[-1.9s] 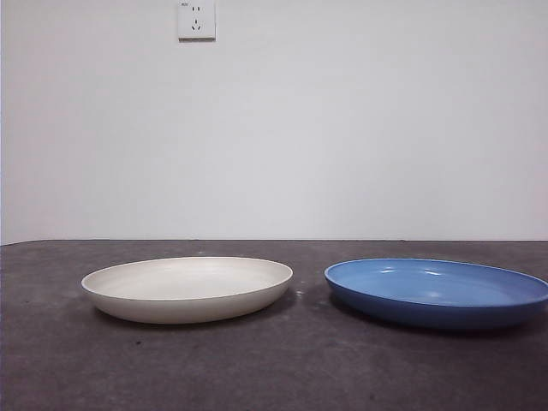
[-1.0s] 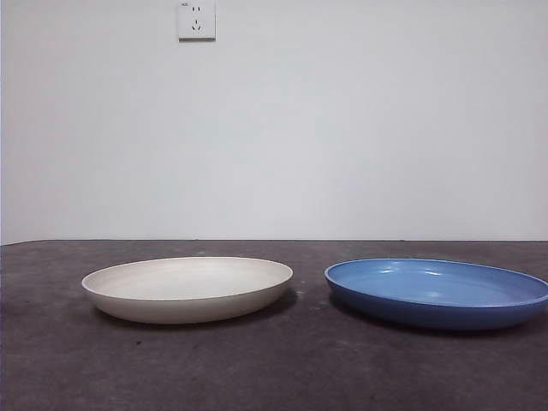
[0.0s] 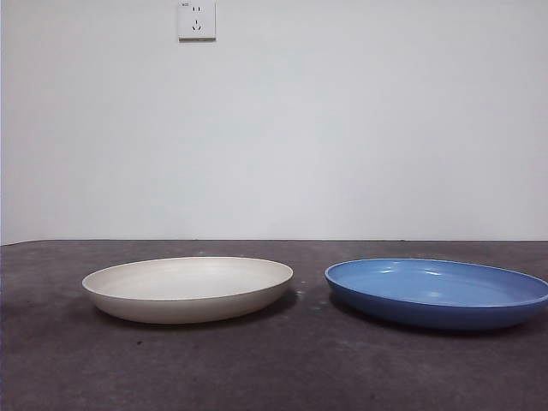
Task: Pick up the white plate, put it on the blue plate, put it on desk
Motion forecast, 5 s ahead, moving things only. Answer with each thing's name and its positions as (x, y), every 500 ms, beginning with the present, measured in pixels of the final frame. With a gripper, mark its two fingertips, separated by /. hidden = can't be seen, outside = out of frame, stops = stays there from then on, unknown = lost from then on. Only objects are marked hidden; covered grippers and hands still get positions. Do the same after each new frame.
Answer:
white plate: (188, 289) (188, 289) (188, 289) (188, 289) (188, 289) (188, 289) (188, 289) (188, 289) (182, 291) (191, 291) (220, 204)
left gripper: outside outside (5, 131)/(76, 80) (50, 187)/(121, 160) (70, 259)/(140, 238) (75, 277)/(129, 265) (79, 283)/(126, 273) (82, 285)/(111, 280) (87, 284)/(100, 284) (103, 276)/(110, 277) (134, 193)/(140, 194)

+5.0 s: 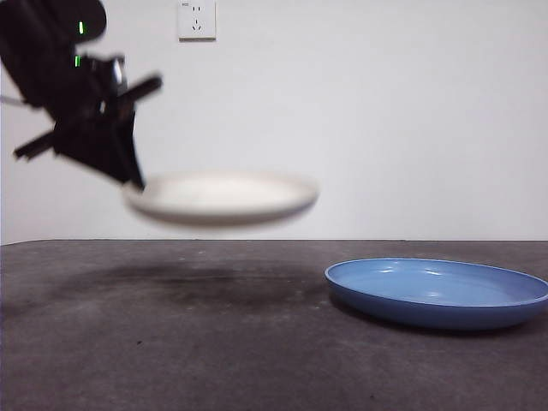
white plate: (221, 199) (307, 162) (389, 201) (429, 260) (435, 279) stops
left gripper: (135, 188)/(141, 189) (214, 165)/(220, 164) (289, 197)/(295, 196) (323, 245)/(330, 243) (324, 259)/(337, 257) (315, 244)/(357, 231) (290, 175)/(328, 161) (212, 22)/(249, 3) (121, 41)/(158, 4) (137, 46)/(170, 1) (144, 47)/(177, 0)

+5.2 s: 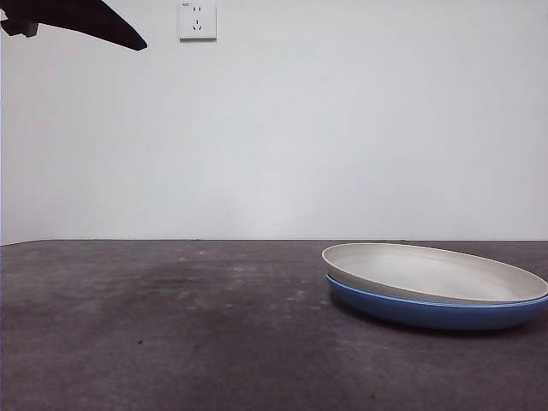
white plate: (435, 279) (435, 279) (435, 279) (435, 279) (436, 265) (415, 214) (358, 198) (311, 238) (295, 270) (294, 275) (294, 276)
blue plate: (438, 294) (438, 294) (438, 294) (439, 293) (441, 281) (419, 230) (361, 212) (315, 254) (299, 285) stops
right gripper: outside (524, 251)/(546, 268) (515, 291)/(546, 303) (525, 288)/(538, 291) (522, 261)/(534, 264) (499, 216)/(510, 218) (439, 202)/(448, 205) (392, 243)/(402, 246) (379, 272)/(389, 275) (378, 241)/(399, 249) (377, 182)/(415, 198)

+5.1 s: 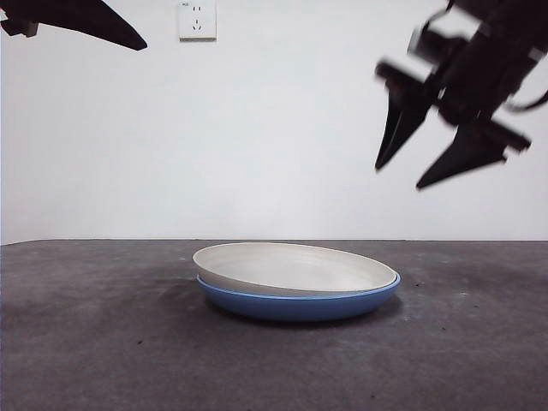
left gripper: (145, 47)/(177, 0) (145, 47)/(177, 0) (145, 47)/(177, 0) (146, 45)/(176, 1) (157, 20)/(163, 10) (156, 15)/(162, 7) (153, 3)/(159, 0) outside outside outside outside
right gripper: (377, 170)/(419, 187) (415, 79)/(456, 112) (485, 62)/(526, 107) (485, 63)/(523, 105) (495, 80)/(503, 86) (486, 77)/(494, 83) stops

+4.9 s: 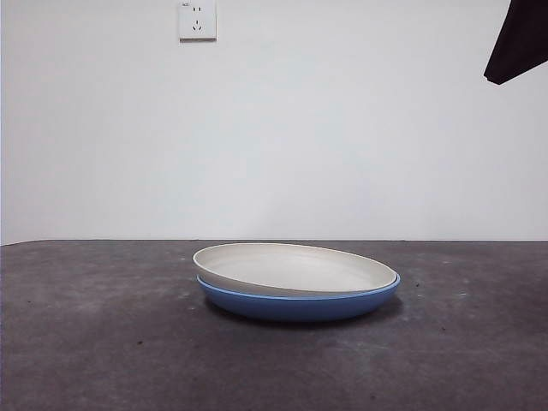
right gripper: (486, 77)/(494, 83) (486, 77)/(494, 83) (485, 75)/(492, 81) (451, 25)/(457, 33) outside outside outside outside outside outside outside

